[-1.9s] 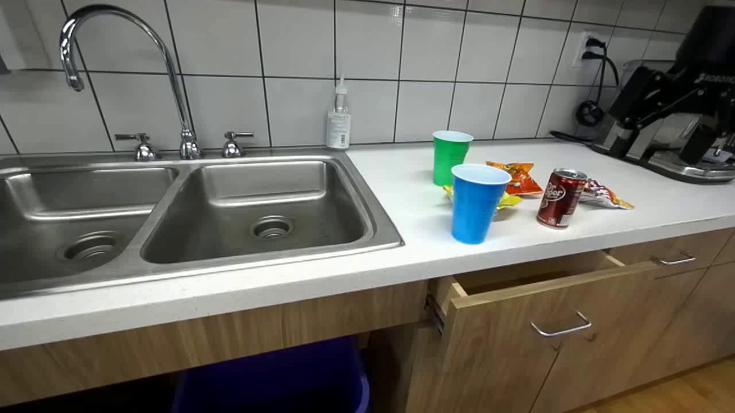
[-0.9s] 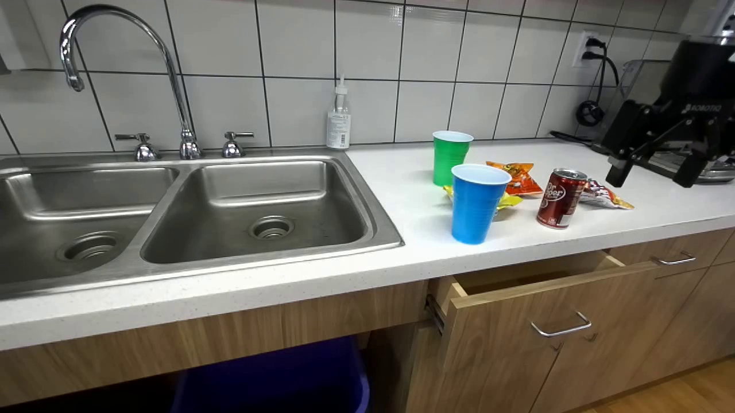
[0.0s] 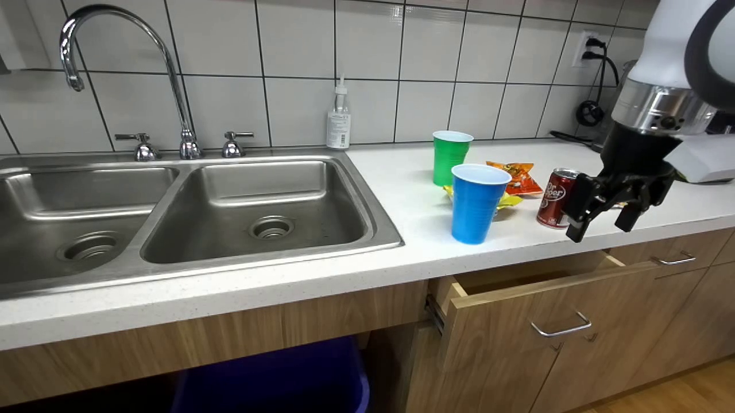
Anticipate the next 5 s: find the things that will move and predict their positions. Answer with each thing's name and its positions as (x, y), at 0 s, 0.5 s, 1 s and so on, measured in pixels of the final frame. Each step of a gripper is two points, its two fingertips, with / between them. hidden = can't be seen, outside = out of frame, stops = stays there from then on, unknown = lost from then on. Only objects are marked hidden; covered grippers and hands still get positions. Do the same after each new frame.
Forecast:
gripper: (618, 228)/(574, 239) (596, 243)/(557, 255) (583, 254)/(547, 267) (582, 254)/(546, 268) (582, 256)/(547, 270) (563, 261)/(530, 277) (553, 270)/(521, 286) (549, 268)/(517, 284) (550, 269)/(518, 285) (556, 275)/(521, 288) (565, 284)/(528, 296)

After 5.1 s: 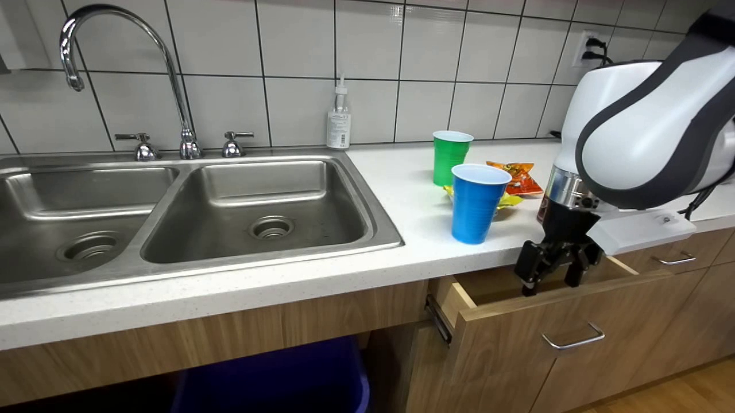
wooden drawer with metal handle: (540, 298) (547, 305) (557, 315) (569, 326) (576, 331) stops
gripper: (567, 285)/(530, 298) (575, 293)/(536, 305) (594, 308)/(553, 321) (616, 328)/(572, 341) (626, 337)/(581, 350) (629, 339)/(582, 352) (631, 334)/(585, 347) (623, 303)/(577, 314) (616, 271)/(570, 281) stops

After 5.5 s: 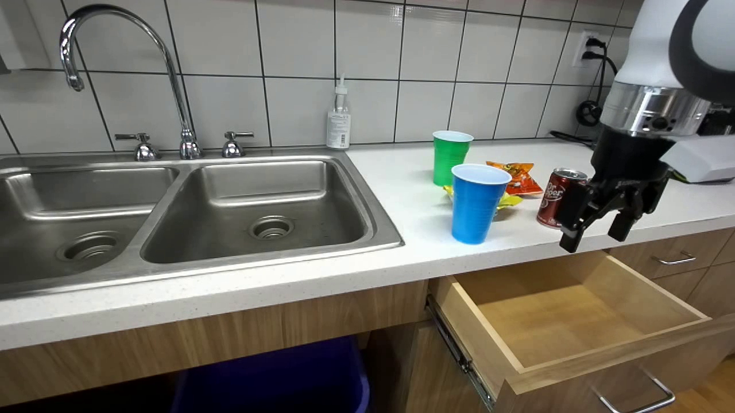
gripper: (611, 237)/(569, 249) (610, 189)/(567, 198) (602, 148)/(564, 158) (600, 135)/(570, 148) (593, 133)/(569, 146) (595, 131)/(571, 144) (595, 131)/(571, 144) (595, 131)/(571, 144) (582, 135)/(558, 149) (549, 137)/(527, 151) (530, 141)/(508, 155)

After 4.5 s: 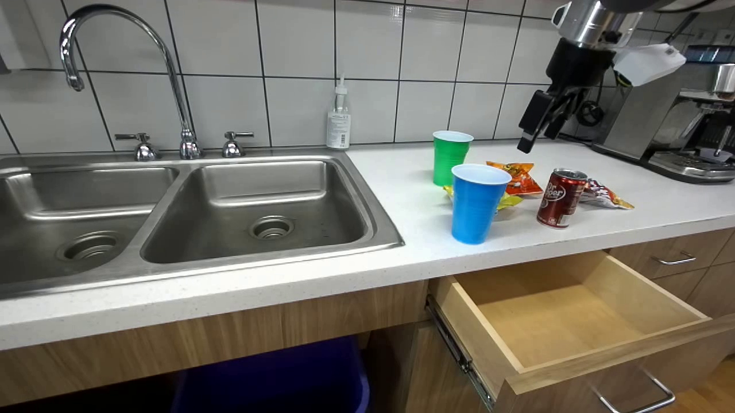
yellow chip bag: (482, 197) (482, 197) (482, 197) (482, 197) (482, 197) (482, 197) (484, 195) (485, 194) (486, 179) (488, 157) (490, 134)
gripper: (548, 137)/(525, 150) (529, 141)/(507, 155) (521, 150)/(499, 163) (514, 161)/(491, 173) (511, 171)/(489, 183) (509, 177)/(490, 188) (501, 188)/(495, 192) (498, 190)/(498, 190) (497, 176)/(496, 176) (500, 147)/(500, 147) (504, 128)/(504, 128)

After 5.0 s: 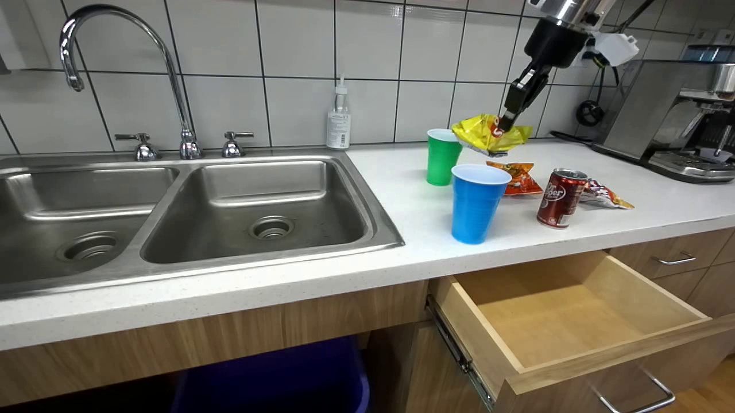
yellow chip bag: (490, 134) (503, 120) (523, 115) (549, 127) (593, 154) (617, 185) (606, 223) (581, 256) (570, 267) (560, 277) (549, 296)
gripper: (504, 128)/(504, 128) (517, 114)/(517, 114) (538, 108)/(538, 108) (565, 119)/(565, 119) (617, 145)/(617, 145) (642, 173)/(642, 173) (627, 209)/(628, 210) (598, 240)/(598, 241) (575, 257)/(575, 258) (574, 268)/(574, 268) (573, 268)/(573, 269)

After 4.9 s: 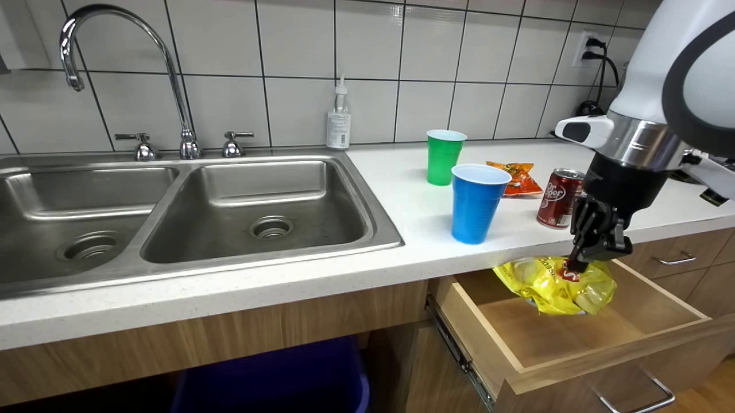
yellow chip bag: (555, 283) (536, 320) stops
gripper: (573, 268)/(573, 269) (570, 260)/(579, 277) (572, 223)/(591, 258) (576, 180)/(588, 209) (585, 141)/(582, 161) (588, 121)/(567, 132) (576, 124)/(543, 128) (560, 135)/(525, 135) (553, 136)/(519, 136) (554, 139)/(519, 139) (555, 155)/(520, 154)

